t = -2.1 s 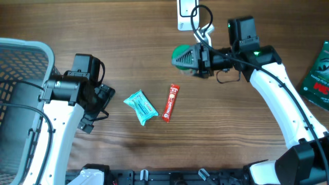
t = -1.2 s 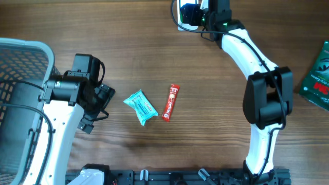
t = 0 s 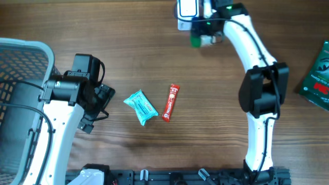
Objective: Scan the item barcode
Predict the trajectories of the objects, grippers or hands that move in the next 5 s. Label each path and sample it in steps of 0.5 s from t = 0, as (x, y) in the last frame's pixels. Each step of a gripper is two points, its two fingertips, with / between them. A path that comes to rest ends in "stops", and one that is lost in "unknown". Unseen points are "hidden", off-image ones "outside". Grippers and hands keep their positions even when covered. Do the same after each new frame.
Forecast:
small jar with green lid: (202, 40) (313, 63) (315, 67) stops
red stick sachet: (171, 103) (171, 103) (171, 103) (171, 103) (171, 103) (172, 102) (161, 91) (155, 84) (150, 75) (148, 71) (152, 67)
robot's right gripper: (196, 32)/(215, 32) (308, 50)/(328, 61) outside (190, 57)/(213, 64) (160, 104)/(176, 105) (170, 104)/(170, 104) (161, 90)/(161, 90) (155, 88)/(155, 88) (143, 70)/(142, 70) (145, 71)/(145, 70) (149, 73)/(149, 73)

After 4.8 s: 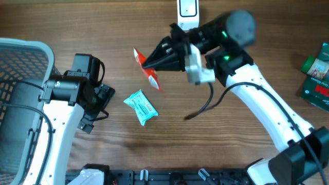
small jar with green lid: (315, 67) (315, 67) (315, 67) (315, 67) (315, 67) (313, 65) (309, 63) stops
red stick sachet: (149, 70) (158, 61) (179, 27) (182, 22) hidden hidden (327, 88) stops
teal wipes packet: (141, 107) (141, 107) (141, 107) (141, 107) (141, 107) (141, 107) (141, 107) (141, 107) (141, 106) (143, 104) (185, 83)
robot's right gripper: (144, 69)/(144, 68) (159, 63)/(159, 62) (178, 27)/(179, 27) (173, 21)/(173, 21) outside outside (289, 24)/(302, 45) (161, 73)/(179, 71) (135, 107)/(145, 100) (142, 102)/(146, 100) (188, 80)/(192, 81)

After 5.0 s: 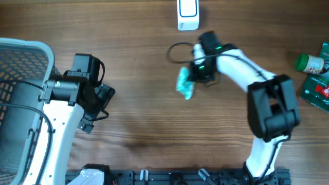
teal wipes packet: (185, 83) (198, 82) (190, 81) (176, 82) (168, 85) (178, 105) (182, 91) (191, 49) (199, 20) (233, 11) (285, 19)
robot's right gripper: (188, 80)/(192, 81) (189, 71)/(200, 71) (197, 78)/(202, 79) (171, 81)/(172, 81) (166, 80)/(167, 80) (178, 100)/(178, 99) (181, 107)/(181, 106) (199, 45)/(201, 45) (201, 23)/(202, 21) (197, 4)/(197, 2) (302, 25)/(303, 24)

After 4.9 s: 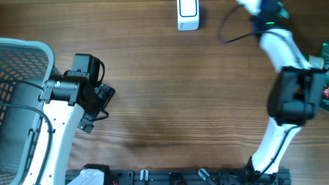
teal wipes packet: (277, 10) (318, 55) (326, 60) hidden hidden hidden (326, 59) stops
robot's left gripper: (90, 123)/(106, 98) (90, 123)/(106, 98) (90, 123)/(106, 98) (90, 123)/(106, 98) (90, 123)/(106, 98) (90, 123)/(106, 98) (90, 123)/(106, 98) (90, 123)/(106, 98) (90, 123)/(106, 98) (90, 123)/(106, 98) (97, 71)/(115, 51)
robot's right gripper: (276, 9)/(277, 9) (327, 51)/outside outside (224, 56)/(232, 59) (231, 55)/(253, 59) (198, 56)/(215, 44) (219, 91)/(249, 70) (237, 95)/(267, 86) (242, 93)/(267, 95) stops

